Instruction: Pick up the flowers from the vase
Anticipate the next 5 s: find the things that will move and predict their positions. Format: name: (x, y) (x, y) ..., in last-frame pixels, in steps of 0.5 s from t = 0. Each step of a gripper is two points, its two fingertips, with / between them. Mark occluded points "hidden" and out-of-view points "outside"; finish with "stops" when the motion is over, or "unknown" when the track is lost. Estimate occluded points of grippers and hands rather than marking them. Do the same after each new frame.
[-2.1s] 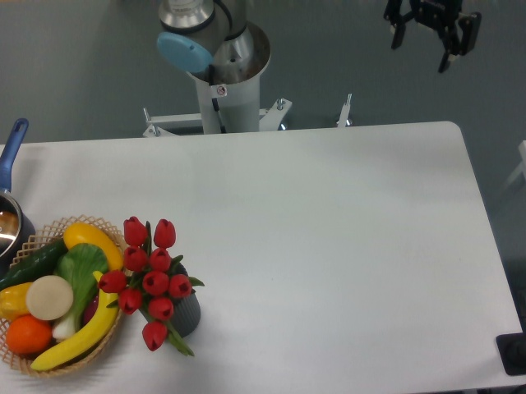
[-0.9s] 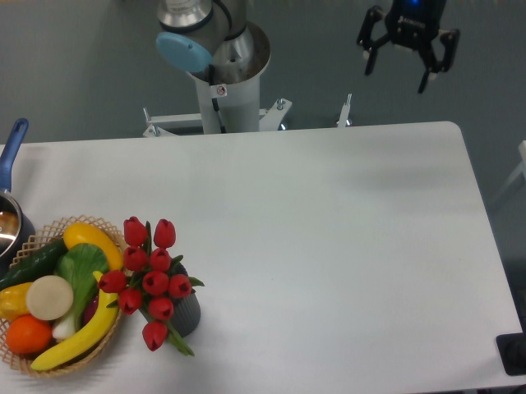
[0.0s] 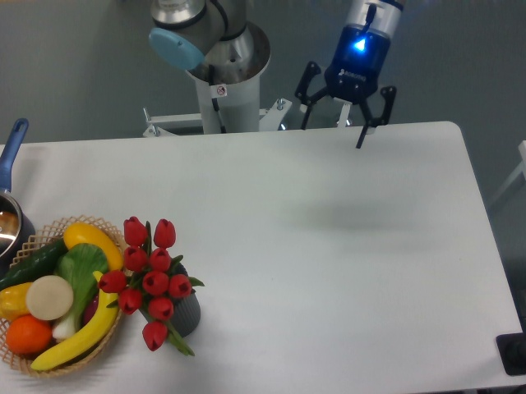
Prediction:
gripper: (356, 147)/(305, 130) (321, 165)/(272, 142) (298, 178)/(251, 152) (265, 224)/(224, 192) (252, 240)/(210, 206) (230, 266)/(191, 228) (215, 275)/(179, 235) (204, 283)/(172, 242) (194, 288)/(163, 246) (180, 291)/(148, 249) (170, 292)/(140, 249)

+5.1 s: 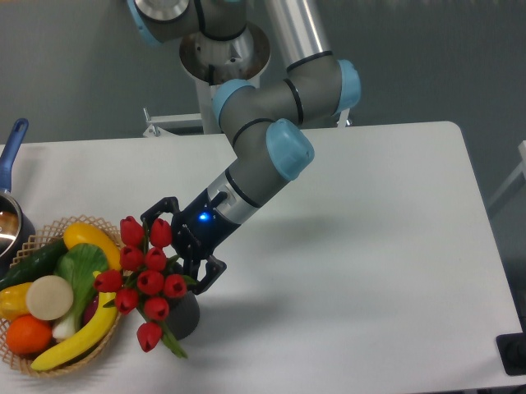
red tulip bouquet: (150, 285) (147, 286) (143, 288) (143, 291) (144, 285) (139, 270) (132, 257) (128, 250) (127, 244) (126, 237) (141, 215)
gripper: (168, 293)/(137, 249) (168, 300)/(139, 258) (160, 295)/(142, 270) (162, 294)/(148, 274) (165, 290)/(152, 272) (159, 273)/(144, 255) (149, 262)/(134, 243) (149, 261)/(131, 241) (151, 258)/(132, 239) (150, 254)/(130, 233) (148, 236)/(126, 215)

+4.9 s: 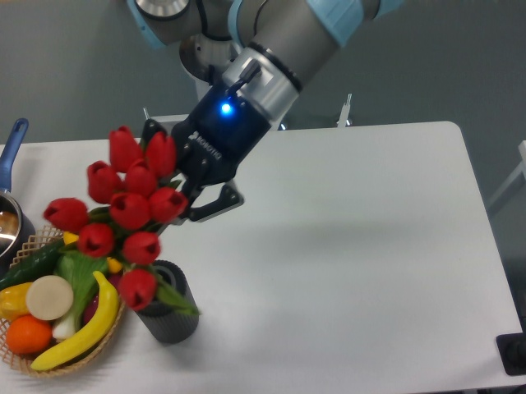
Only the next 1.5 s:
red tulip bouquet: (127, 218) (252, 192) (351, 167) (450, 141)
gripper: (143, 240)/(122, 219) (260, 214)/(233, 197) (383, 177)/(353, 165) (442, 160)/(412, 151)

